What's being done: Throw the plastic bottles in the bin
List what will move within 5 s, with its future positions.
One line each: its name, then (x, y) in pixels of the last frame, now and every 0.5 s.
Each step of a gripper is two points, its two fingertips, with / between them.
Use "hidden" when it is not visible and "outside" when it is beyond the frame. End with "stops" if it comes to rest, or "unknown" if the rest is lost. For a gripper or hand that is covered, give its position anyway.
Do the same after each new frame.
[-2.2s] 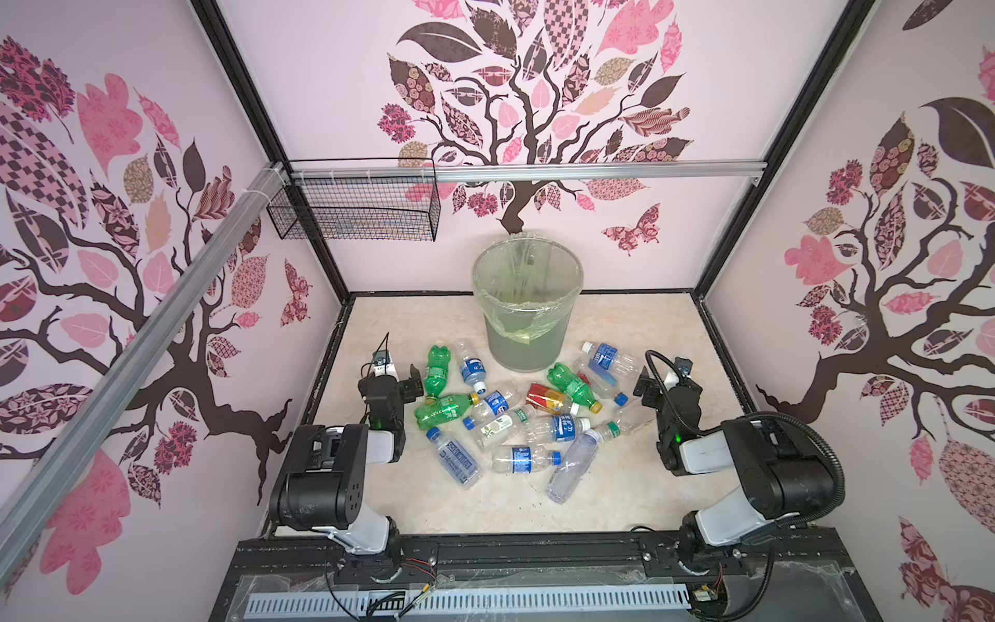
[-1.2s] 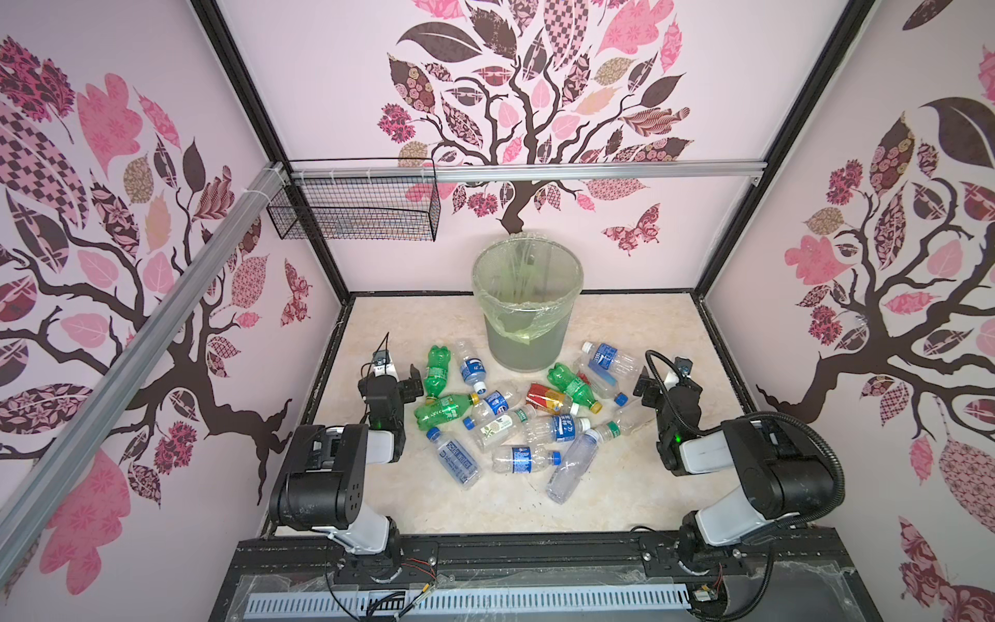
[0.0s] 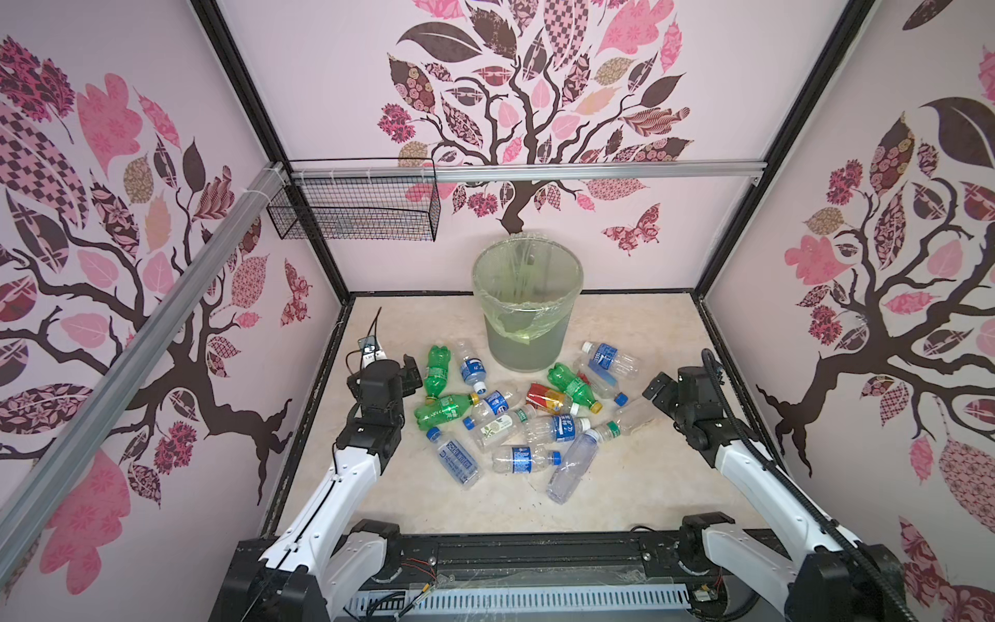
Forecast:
clear bottle with green label: (628, 418) (628, 418) (632, 422) (638, 428) (643, 401) (641, 351) (587, 306) (530, 296) (524, 313) stops
robot's left gripper: (366, 369)/(406, 356) (373, 358)/(415, 347) (375, 369)/(419, 361) (376, 370)/(420, 363) (374, 377)/(419, 369) (382, 383)/(426, 378) (386, 383)/(429, 379) (386, 373)/(429, 367) (401, 368)/(440, 361) (413, 370)/(446, 365) (417, 367)/(446, 363)
robot's right gripper: (652, 381)/(685, 406) (634, 402)/(664, 425) (625, 406)/(652, 426) (629, 406)/(649, 418) (639, 366)/(659, 376) (629, 335)/(646, 337) (574, 231)/(589, 229) (542, 259)/(568, 258) (600, 310)/(631, 302) (608, 370)/(640, 369) (613, 379)/(645, 378)

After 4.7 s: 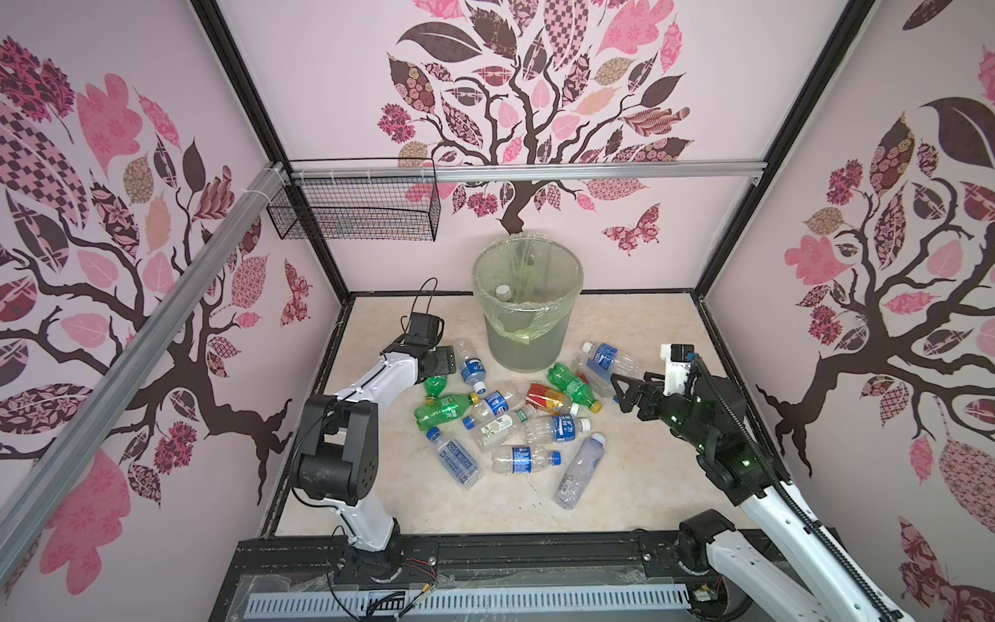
green soda bottle: (437, 372) (437, 372) (440, 372) (431, 355) (421, 355) (516, 281) hidden hidden hidden hidden hidden
robot's left gripper: (415, 365)/(447, 360) (421, 363)/(448, 360) (434, 365)/(448, 364) (421, 346)/(437, 343) (415, 342)/(431, 342) (495, 236)/(523, 236) (431, 290)/(471, 289) (399, 380)/(440, 377) (401, 390)/(441, 388) stops
robot's right gripper: (612, 376)/(644, 375) (613, 380)/(645, 379) (613, 380)/(645, 379) (613, 382)/(645, 382) (612, 383)/(644, 384) (612, 386)/(643, 388) (614, 383)/(649, 388) (594, 374)/(626, 373) (588, 370)/(613, 369) (583, 375)/(605, 374) (586, 376)/(602, 376)

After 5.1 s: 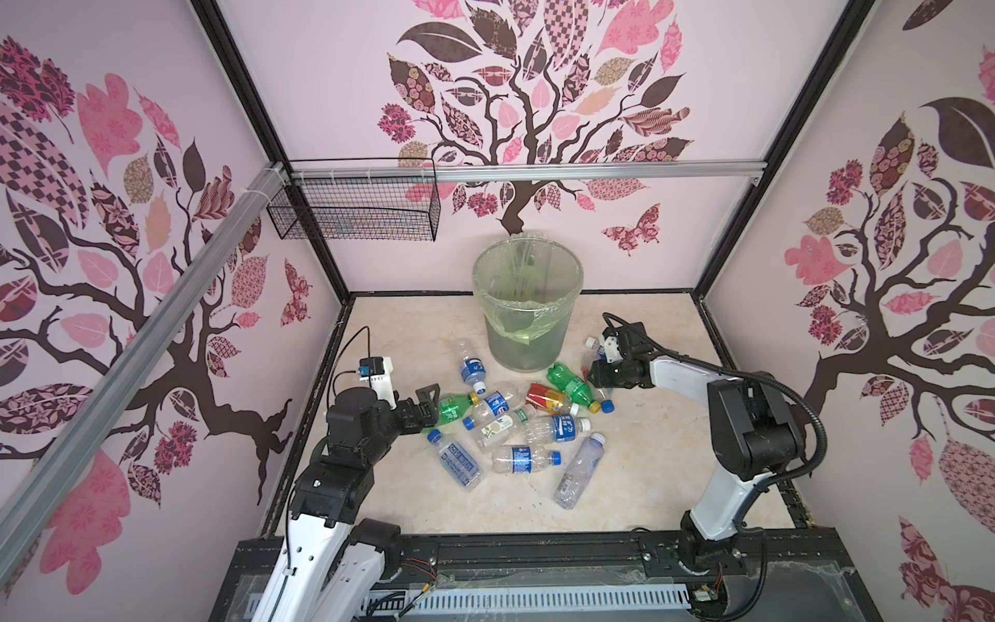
blue-capped bottle with red and blue label: (599, 381) (617, 353) (628, 355) (600, 339) (531, 313) hidden hidden hidden hidden hidden hidden
robot's right gripper: (588, 377)/(603, 377) (609, 344)/(624, 345) (627, 349)/(641, 347) (599, 292)/(611, 291) (544, 261)/(568, 261) (616, 299)/(643, 305) (604, 340)/(632, 344) (596, 355)/(624, 356) (593, 367)/(618, 366) (598, 363)/(617, 364) (605, 365)/(624, 367)

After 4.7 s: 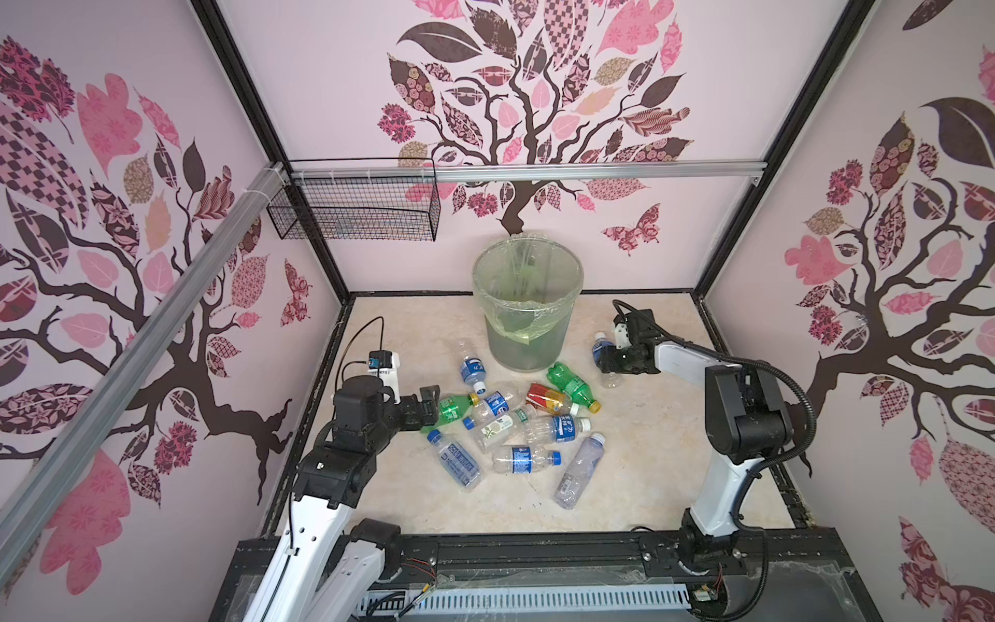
white-capped bottle with blue label: (606, 359) (626, 346) (646, 332) (636, 309) (569, 294) hidden hidden hidden hidden hidden hidden
robot's left gripper: (397, 392)/(439, 390) (397, 391)/(438, 389) (397, 390)/(438, 389) (398, 391)/(440, 390) (403, 390)/(443, 388) (404, 392)/(444, 387) (403, 409)/(443, 398) (417, 438)/(457, 426) (431, 457)/(468, 443) (435, 465)/(463, 453) (438, 462)/(457, 454)
robot's right gripper: (598, 363)/(618, 364) (611, 355)/(630, 357) (638, 340)/(658, 341) (633, 341)/(648, 336) (552, 232)/(574, 228) (583, 299)/(615, 291) (604, 357)/(639, 356) (606, 375)/(641, 379) stops

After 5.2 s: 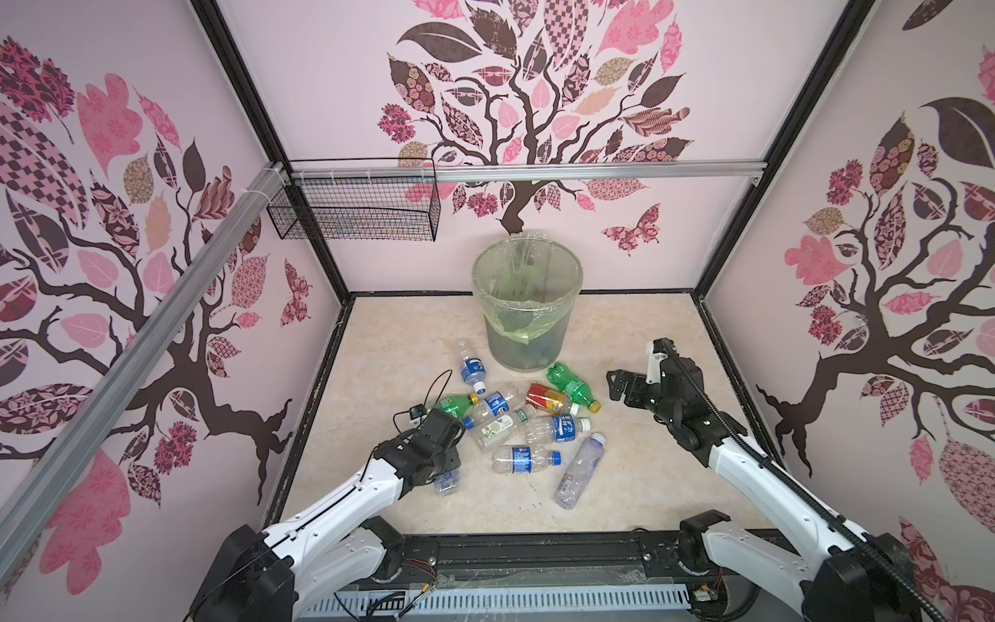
blue-capped bottle with blue lettering: (445, 460) (440, 429) (437, 393) (454, 359) (513, 252) hidden hidden hidden hidden hidden hidden
green soda bottle: (572, 386) (572, 386) (572, 386) (572, 386) (572, 386) (572, 386) (572, 386) (572, 386) (575, 386) (587, 385) (602, 377)
robot's left gripper: (433, 460)/(453, 452) (430, 424)/(450, 419) (428, 389)/(450, 391) (450, 353)/(471, 359) (487, 221)/(523, 222) (430, 295)/(476, 299) (397, 377)/(443, 379) (402, 389)/(445, 389) (406, 393)/(448, 393) stops
robot's right gripper: (607, 374)/(642, 380) (607, 375)/(642, 381) (605, 375)/(640, 380) (607, 374)/(642, 379) (607, 375)/(642, 380) (588, 388)/(618, 391) (576, 379)/(603, 379) (560, 378)/(585, 377) (560, 385)/(582, 384) (571, 384)/(590, 383) (581, 361)/(601, 361)

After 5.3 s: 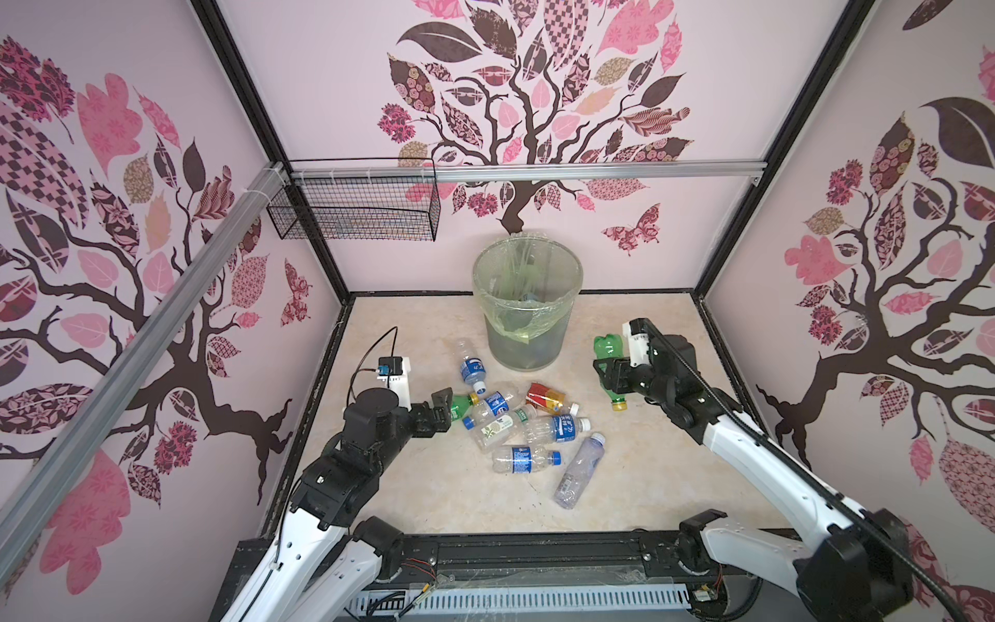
green soda bottle: (613, 370) (626, 375) (627, 369) (571, 316) hidden hidden hidden hidden hidden hidden hidden
robot's left gripper: (409, 392)/(451, 392) (407, 392)/(450, 392) (407, 392)/(450, 392) (410, 392)/(453, 393) (411, 380)/(454, 387) (424, 380)/(461, 398) (428, 395)/(461, 412) (430, 401)/(459, 417) (433, 409)/(457, 421) (436, 415)/(455, 423) (432, 392)/(453, 399)
robot's right gripper: (594, 364)/(614, 362) (610, 362)/(630, 358) (612, 368)/(631, 363) (559, 260)/(578, 256) (551, 286)/(579, 279) (591, 338)/(624, 329) (598, 360)/(632, 354) stops

